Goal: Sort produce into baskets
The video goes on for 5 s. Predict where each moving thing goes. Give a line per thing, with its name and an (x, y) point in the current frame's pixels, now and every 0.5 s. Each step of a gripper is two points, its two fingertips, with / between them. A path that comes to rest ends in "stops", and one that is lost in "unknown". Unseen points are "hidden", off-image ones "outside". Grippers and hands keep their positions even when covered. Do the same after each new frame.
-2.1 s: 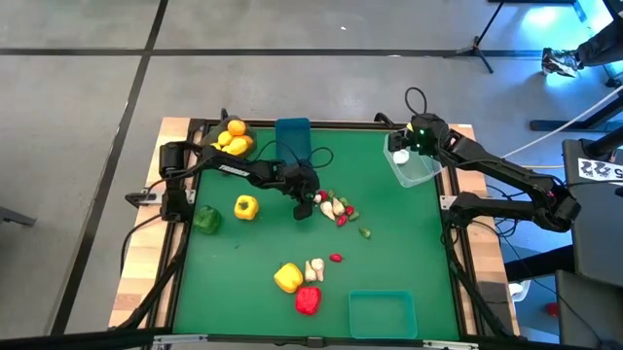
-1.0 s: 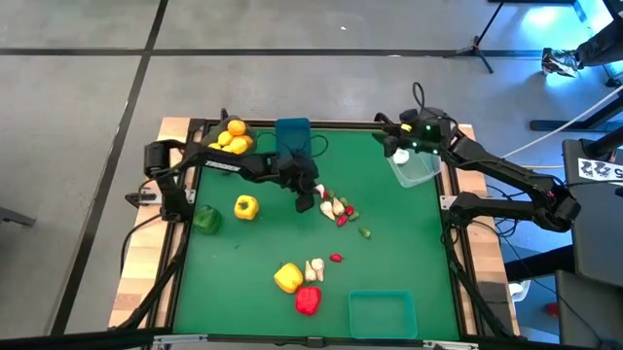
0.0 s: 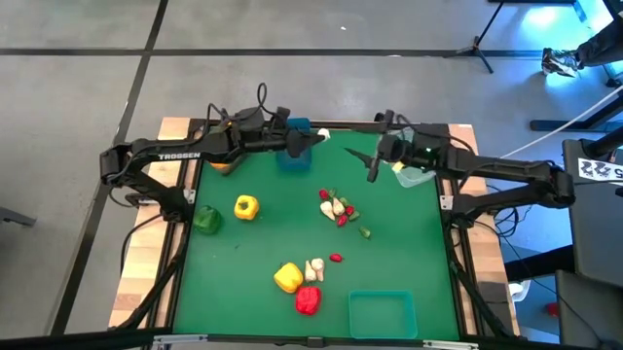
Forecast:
robot's right gripper: (345, 147)/(350, 129) (329, 149)/(333, 131) (326, 148)/(332, 124) (322, 145)/(327, 124) (321, 146)/(326, 125) (321, 142)/(324, 128) (321, 140)/(323, 130) (322, 137)/(325, 128) (349, 132)/(353, 124) (400, 138)/(406, 134) (404, 153)/(414, 149)

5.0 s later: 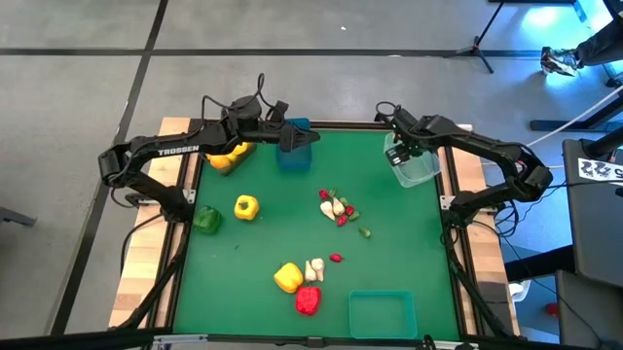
long white garlic bulb: (327, 210) (327, 210) (327, 210) (327, 210) (327, 210) (327, 211) (327, 212) (330, 194) (332, 171) (318, 114) (317, 108)
robot's left gripper: (318, 134)/(320, 137) (319, 142)/(320, 148) (322, 180)/(322, 195) (330, 197)/(331, 211) (330, 201)/(329, 215) (329, 204)/(326, 219) (327, 206)/(325, 219) (328, 207)/(327, 215) (329, 164)/(331, 173) (318, 110)/(321, 117) (318, 109)/(321, 116)
robot's right gripper: (404, 153)/(414, 149) (400, 153)/(412, 147) (393, 126)/(406, 121) (390, 126)/(402, 121) (390, 127)/(402, 121) (390, 127)/(402, 121) (389, 127)/(401, 121) (387, 129)/(399, 123) (366, 120)/(369, 109) (350, 116)/(351, 98) (331, 115)/(335, 91)

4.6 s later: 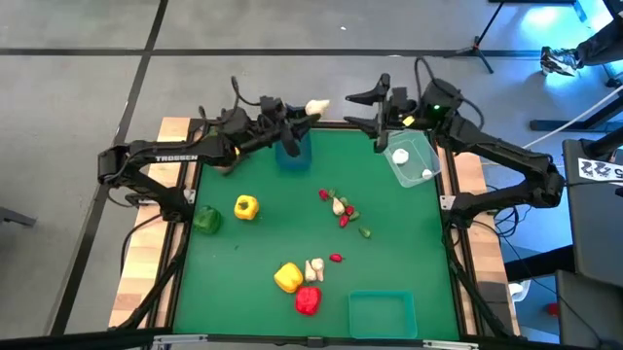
long white garlic bulb: (316, 107) (317, 108) (317, 109) (317, 109) (317, 109) (327, 94) hidden hidden (417, 153) stops
robot's left gripper: (318, 108)/(320, 115) (318, 110)/(321, 116) (318, 109)/(321, 117) (318, 109)/(321, 117) (318, 109)/(321, 117) (321, 121)/(323, 129) (309, 147)/(313, 155) (309, 148)/(312, 155) (309, 148)/(312, 155) (319, 183)/(319, 192) (334, 204)/(332, 212)
robot's right gripper: (346, 116)/(348, 98) (330, 114)/(333, 90) (316, 119)/(318, 97) (317, 112)/(318, 102) (318, 106)/(318, 105) (326, 92)/(326, 90) (365, 95)/(366, 94) (404, 134)/(405, 133) (407, 145)/(415, 143) (393, 138)/(407, 135) (393, 138)/(407, 134)

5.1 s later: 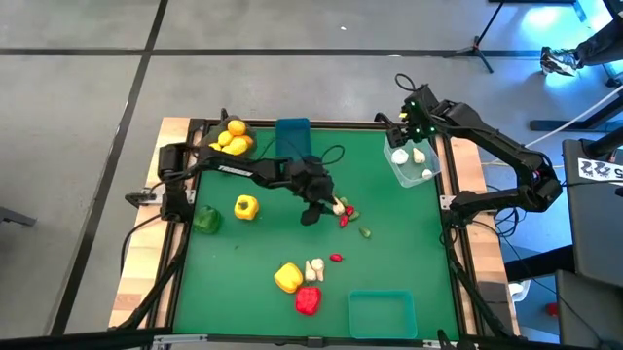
white garlic bulb: (338, 206) (338, 206) (338, 206) (338, 206) (337, 207) (337, 208) (338, 209) (338, 208) (341, 182) (342, 140) (341, 121)
robot's left gripper: (336, 205)/(335, 214) (336, 202)/(335, 210) (339, 187)/(341, 195) (339, 191)/(341, 207) (342, 192)/(340, 212) (339, 205)/(336, 223) (337, 205)/(336, 221) (336, 208)/(336, 216) (341, 189)/(342, 197) (343, 129)/(345, 136) (343, 122)/(345, 130)
robot's right gripper: (394, 139)/(407, 135) (393, 140)/(407, 135) (393, 139)/(406, 135) (392, 138)/(405, 133) (392, 138)/(405, 133) (392, 138)/(405, 133) (392, 138)/(404, 133) (391, 139)/(403, 134) (378, 127)/(387, 121) (382, 103)/(385, 88) (361, 124)/(362, 99)

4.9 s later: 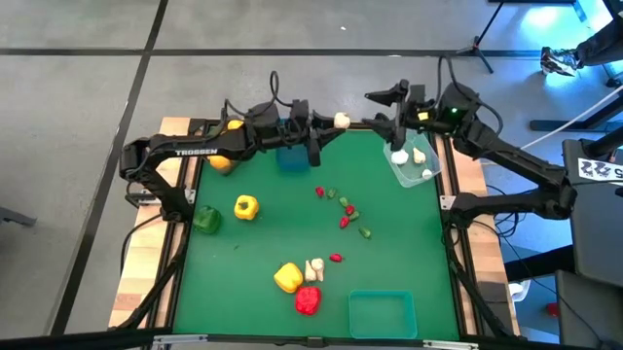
white garlic bulb: (341, 121) (341, 121) (342, 122) (342, 122) (342, 121) (342, 121) hidden hidden (409, 147) stops
robot's left gripper: (343, 122)/(345, 130) (343, 123)/(345, 130) (343, 123)/(345, 130) (343, 123)/(345, 130) (343, 123)/(345, 130) (342, 125)/(345, 135) (334, 134)/(340, 148) (324, 138)/(333, 148) (323, 139)/(332, 149) (321, 159)/(325, 172) (311, 221)/(301, 237)
robot's right gripper: (364, 119)/(367, 97) (337, 132)/(338, 108) (336, 132)/(338, 112) (336, 127)/(338, 113) (337, 124)/(338, 116) (337, 124)/(338, 116) (352, 104)/(356, 98) (402, 114)/(409, 111) (407, 136)/(415, 136) (402, 139)/(418, 137) (398, 140)/(412, 139)

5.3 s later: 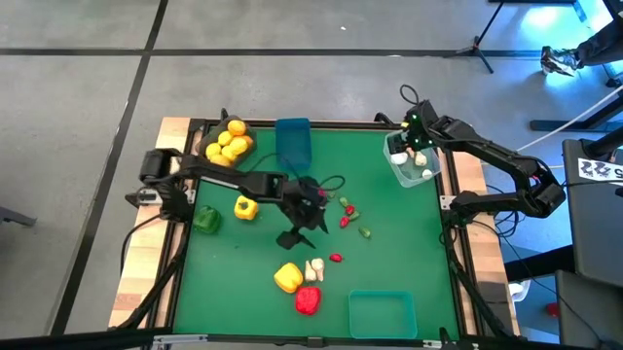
white garlic bulb: (318, 267) (318, 267) (320, 266) (322, 266) (339, 212) (350, 146) (349, 119) stops
robot's left gripper: (327, 234)/(315, 248) (328, 258)/(314, 269) (328, 257)/(316, 267) (326, 259)/(319, 265) (340, 212)/(337, 221) (346, 131)/(347, 133) (347, 123)/(347, 122) (347, 123)/(347, 123) (346, 122)/(347, 122) (346, 122)/(347, 122) (349, 130)/(348, 136)
robot's right gripper: (394, 144)/(407, 142) (394, 145)/(406, 141) (394, 145)/(406, 141) (394, 145)/(406, 141) (382, 137)/(391, 131) (396, 118)/(400, 104) (373, 128)/(378, 109) (353, 127)/(358, 105) (351, 124)/(354, 109) (352, 118)/(353, 114) (353, 114)/(353, 112)

